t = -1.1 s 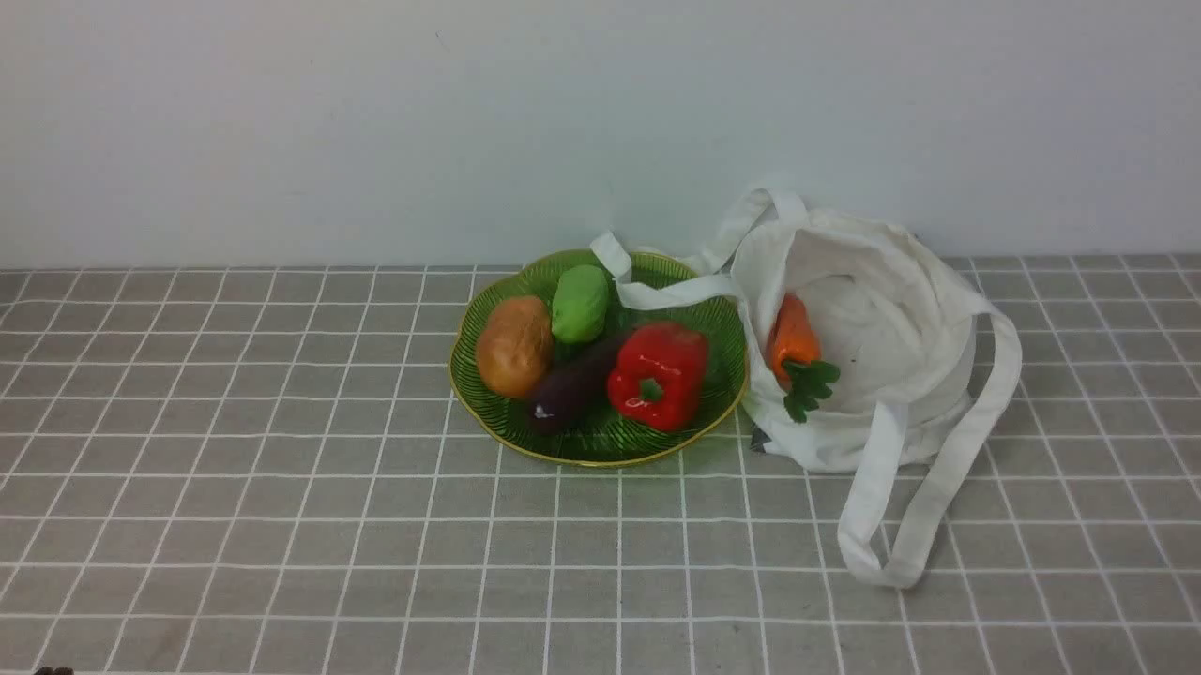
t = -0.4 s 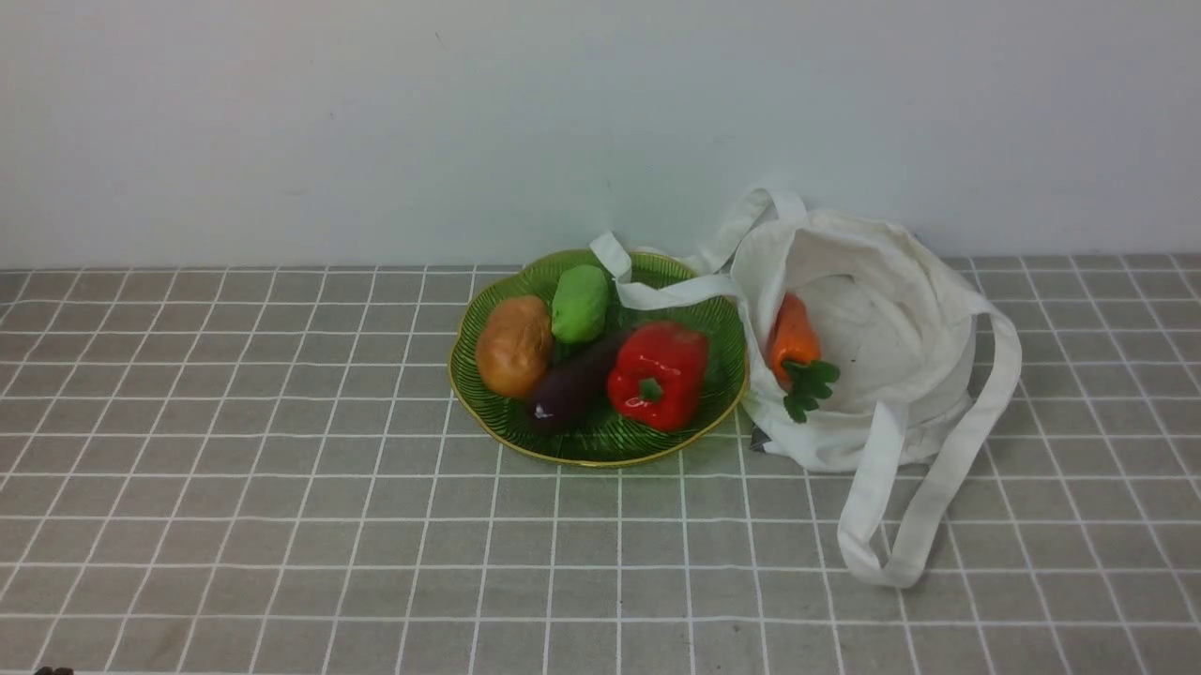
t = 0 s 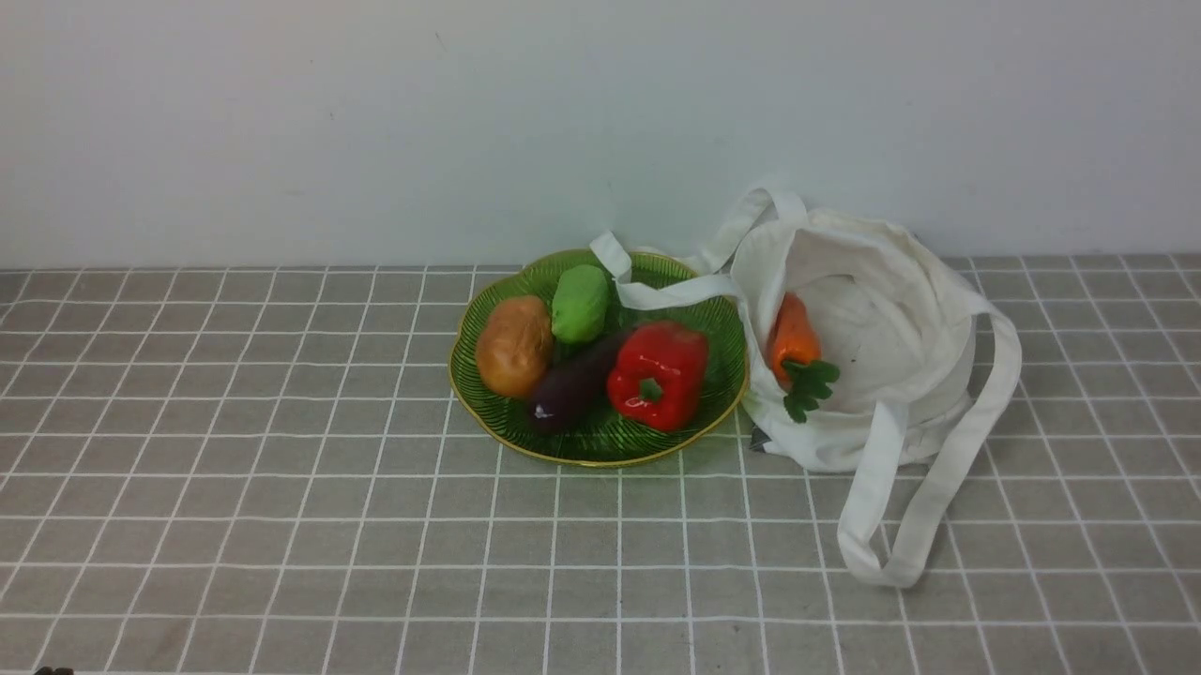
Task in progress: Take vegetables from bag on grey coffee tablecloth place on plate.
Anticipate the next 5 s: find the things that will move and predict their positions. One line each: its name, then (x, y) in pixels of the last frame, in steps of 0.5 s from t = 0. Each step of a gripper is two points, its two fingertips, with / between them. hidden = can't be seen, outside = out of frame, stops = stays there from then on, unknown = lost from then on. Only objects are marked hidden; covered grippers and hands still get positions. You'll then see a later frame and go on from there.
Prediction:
orange carrot with green leaves: (799, 354) (799, 354) (799, 354) (799, 354) (799, 354) (799, 354) (805, 361) (832, 326) (782, 275) (609, 318) (595, 358)
robot's right gripper: outside outside outside outside (1117, 432)/(1120, 432) (828, 319)/(876, 330) (778, 352)/(826, 366) (827, 335)/(867, 346) (653, 291)/(698, 293) (578, 297)/(635, 316) (551, 238)/(637, 251)

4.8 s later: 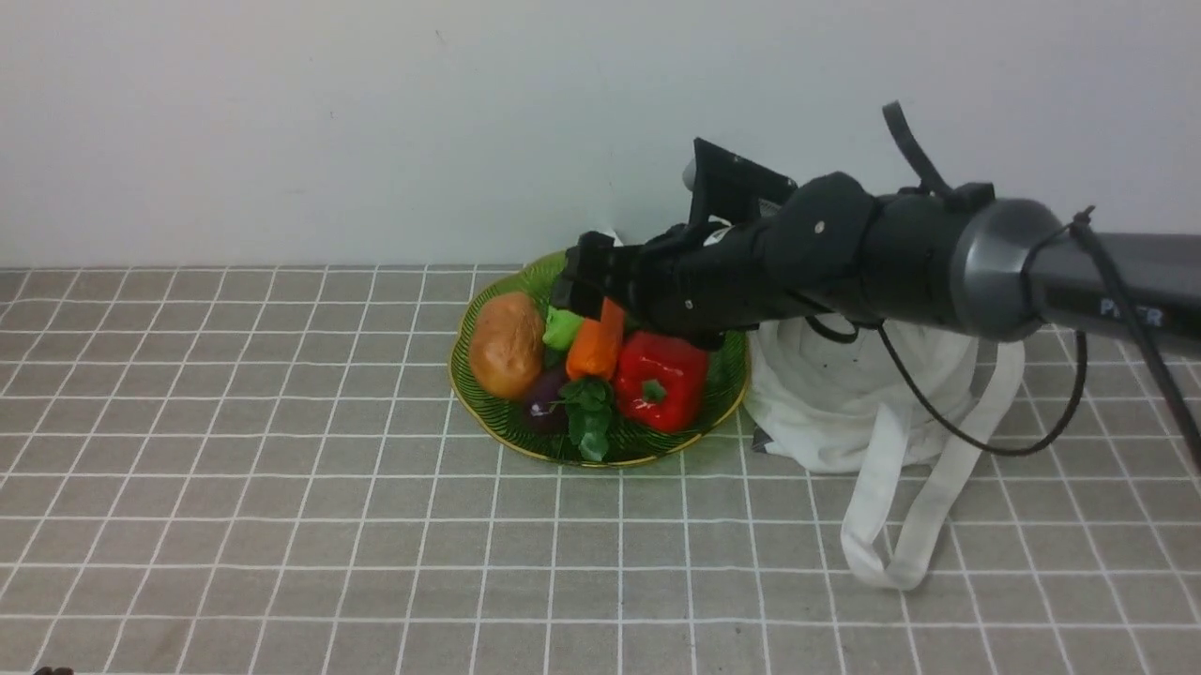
robot's right gripper: (561, 292)/(641, 316) (734, 73)/(797, 69) outside outside outside (1185, 606)/(1185, 606) outside outside outside stops

